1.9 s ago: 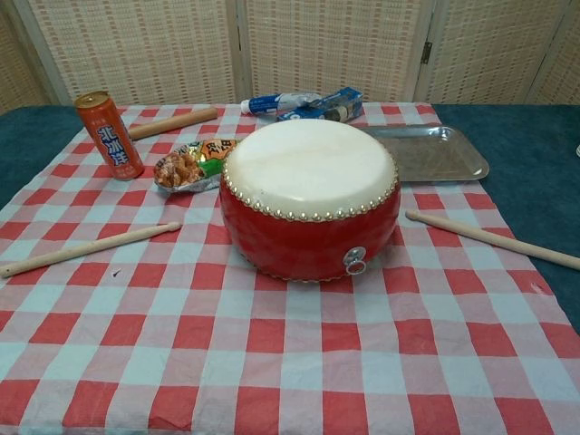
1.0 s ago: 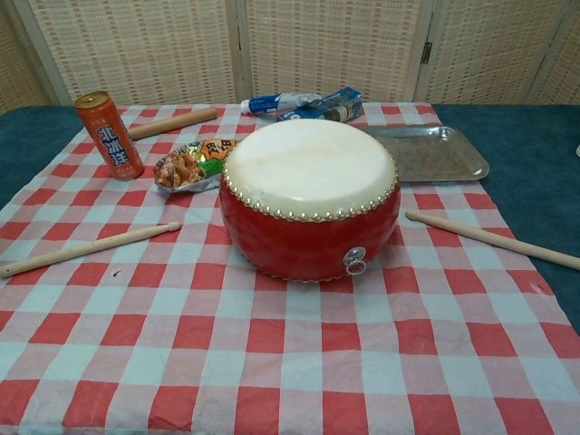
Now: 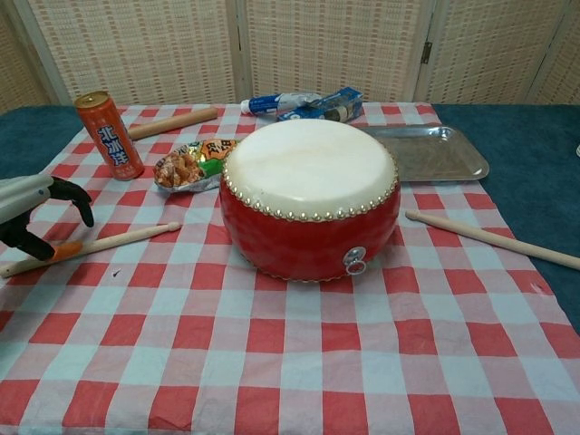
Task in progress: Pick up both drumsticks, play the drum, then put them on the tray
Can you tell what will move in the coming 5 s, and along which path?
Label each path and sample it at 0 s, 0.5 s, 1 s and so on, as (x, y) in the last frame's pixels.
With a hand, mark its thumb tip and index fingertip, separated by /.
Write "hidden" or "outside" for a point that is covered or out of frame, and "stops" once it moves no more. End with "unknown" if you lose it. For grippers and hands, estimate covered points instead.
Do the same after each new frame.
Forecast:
wooden drumstick: (92, 247) (92, 248) (89, 242) (74, 220) (58, 197) (29, 205) (26, 210) (30, 219) (25, 222) (24, 232) (14, 255)
left robot hand: (80, 246)/(91, 224) (94, 256)/(101, 236) (93, 251)/(94, 233) (81, 227)/(78, 211) (60, 193)/(67, 189) (54, 185)/(74, 180) (61, 171)/(75, 181) (63, 171)/(61, 189) (79, 208)/(66, 201) (99, 256)/(70, 237) (114, 278)/(80, 259)

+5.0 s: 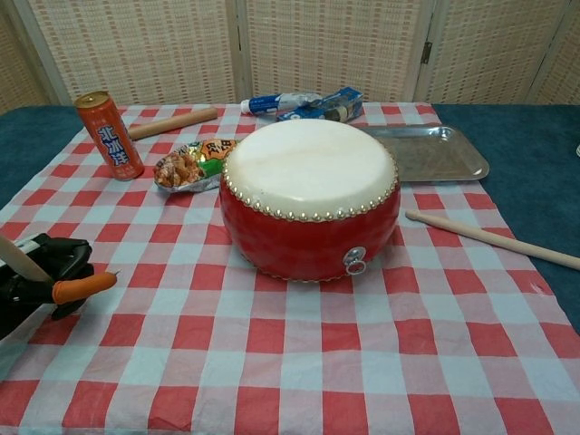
wooden drumstick: (14, 255) (46, 225) (42, 226) (11, 206) (4, 207) (2, 214) (1, 217) (1, 217) (1, 215) (1, 221) (3, 226)
wooden drumstick: (495, 239) (495, 239) (495, 239) (495, 239) (495, 239) (495, 239) (493, 232) (494, 202) (497, 163) (502, 171) (511, 178)
left robot hand: (114, 278)/(80, 259) (109, 261)/(72, 259) (87, 241)/(60, 243) (48, 221)/(25, 217) (33, 222)/(13, 217) (29, 229)/(9, 223) (27, 233)/(8, 227) (29, 233)/(10, 227) (33, 231)/(13, 226) (34, 237)/(14, 231) (37, 242)/(16, 237)
right robot hand: outside outside outside outside (454, 226)/(447, 207) (452, 231)/(447, 213) (450, 234)/(446, 218) (465, 196)/(467, 178) (500, 136)/(492, 127) (506, 155)/(485, 145) (506, 176)/(487, 164)

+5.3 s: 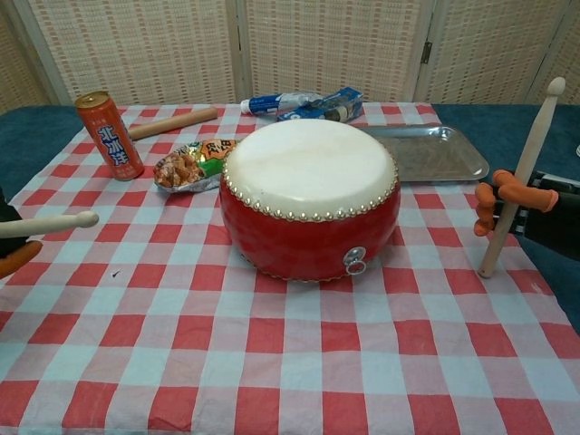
wooden drumstick: (4, 229) (5, 233) (3, 233) (9, 218) (29, 181) (73, 148) (106, 108) (147, 123) (167, 124) (165, 100) (179, 133)
wooden drumstick: (520, 180) (528, 190) (506, 192) (516, 187) (549, 139) (522, 94) (446, 96) (420, 90) (415, 84) (414, 101) (408, 84)
left robot hand: (40, 246)/(19, 240) (43, 248)/(22, 243) (41, 249)/(21, 243) (47, 235)/(28, 229) (72, 201)/(52, 196) (110, 172)/(94, 165) (134, 133)/(122, 123) (163, 146)/(155, 136) (180, 145)/(172, 135) (178, 122)/(170, 112) (189, 156)/(183, 145)
right robot hand: (500, 191)/(498, 178) (471, 231)/(504, 223) (461, 218)/(505, 217) (473, 206)/(516, 198) (522, 172)/(547, 149) (508, 131)/(518, 106) (427, 133)/(432, 110) (401, 128)/(405, 105) (396, 124)/(400, 100) (400, 138)/(403, 114) (395, 122)/(397, 98)

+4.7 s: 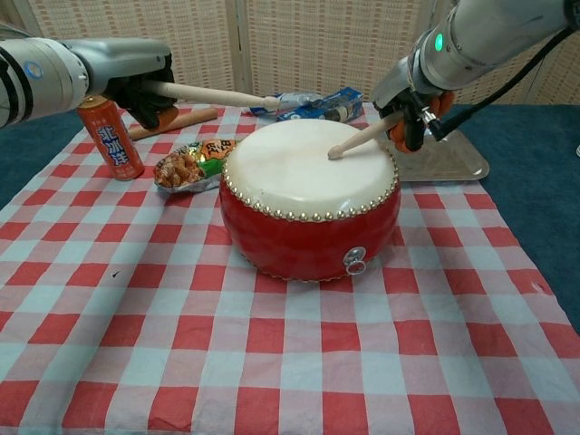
wooden drumstick: (163, 89) (184, 145) (184, 136) (187, 148) (158, 117) (112, 92) (69, 94) (44, 86) (29, 76) (30, 73) (53, 58)
wooden drumstick: (414, 112) (405, 77) (403, 81) (402, 74) (407, 90) (454, 86) (468, 101) (433, 121) (427, 132) (407, 163) (403, 169)
left robot hand: (176, 111)/(168, 101) (194, 167)/(188, 157) (195, 158)/(188, 148) (198, 171)/(192, 161) (171, 139)/(163, 130) (127, 115)/(117, 105) (91, 118)/(79, 108) (71, 110)/(56, 99) (57, 101)/(42, 90) (59, 98)/(43, 87) (83, 82)/(67, 72)
right robot hand: (403, 148)/(405, 124) (392, 115)/(394, 91) (391, 120)/(393, 97) (389, 113)/(392, 90) (395, 127)/(397, 103) (432, 119)/(438, 97) (447, 129)/(452, 111) (418, 147)/(422, 130) (414, 153)/(411, 135) (409, 166)/(394, 124) (398, 156)/(373, 114)

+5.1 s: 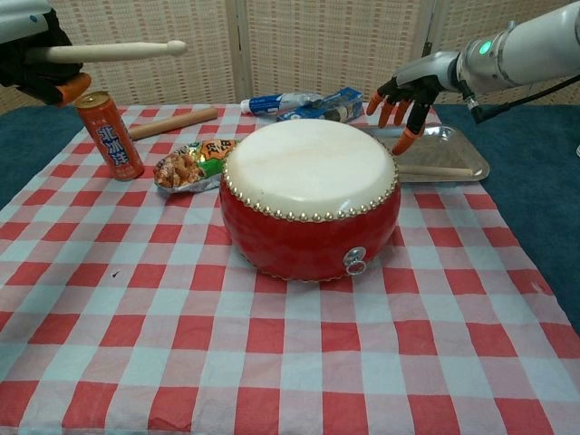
wooden drumstick: (58, 54) (128, 49) (187, 66) (219, 65) (237, 70) (243, 70) (246, 65) (252, 68) (256, 70) (261, 65) (284, 62)
left robot hand: (89, 79)/(72, 69) (148, 72)/(134, 63) (195, 87)/(184, 78) (219, 85)/(211, 76) (233, 88)/(224, 79) (237, 87)/(229, 79) (239, 85)/(233, 75) (241, 89)/(240, 69) (239, 106)/(259, 41) (227, 109)/(250, 30) (211, 108)/(242, 43)
right robot hand: (395, 152)/(369, 112) (411, 59)/(372, 16) (337, 85)/(302, 49) (291, 104)/(273, 65) (269, 103)/(270, 72) (264, 101)/(269, 70) (263, 95)/(271, 65) (268, 97)/(276, 65) (278, 91)/(285, 62) (283, 93)/(291, 62) (307, 92)/(315, 59)

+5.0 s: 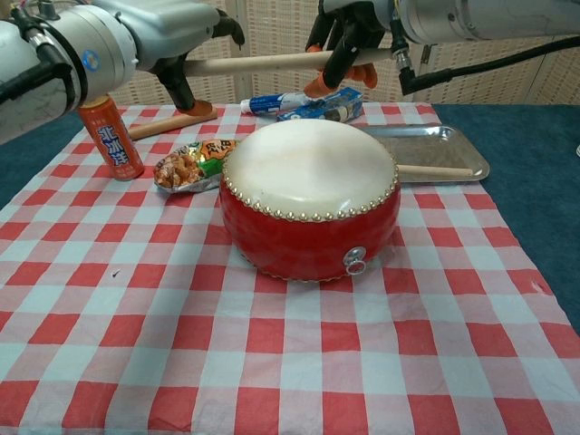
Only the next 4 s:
wooden drumstick: (284, 62) (330, 54) (397, 43) (430, 67) (425, 117) (422, 138) (416, 157) stops
left robot hand: (211, 108)/(242, 43) (195, 105)/(224, 33) (168, 106)/(194, 31) (134, 105)/(155, 28) (106, 110)/(130, 34) (97, 111)/(120, 35) (84, 102)/(99, 26) outside outside
right robot hand: (307, 92)/(315, 59) (349, 81)/(359, 48) (407, 67)/(418, 36) (443, 85)/(453, 58) (446, 126)/(448, 104) (437, 140)/(430, 115) (439, 126)/(431, 75) (537, 46)/(549, 13) outside

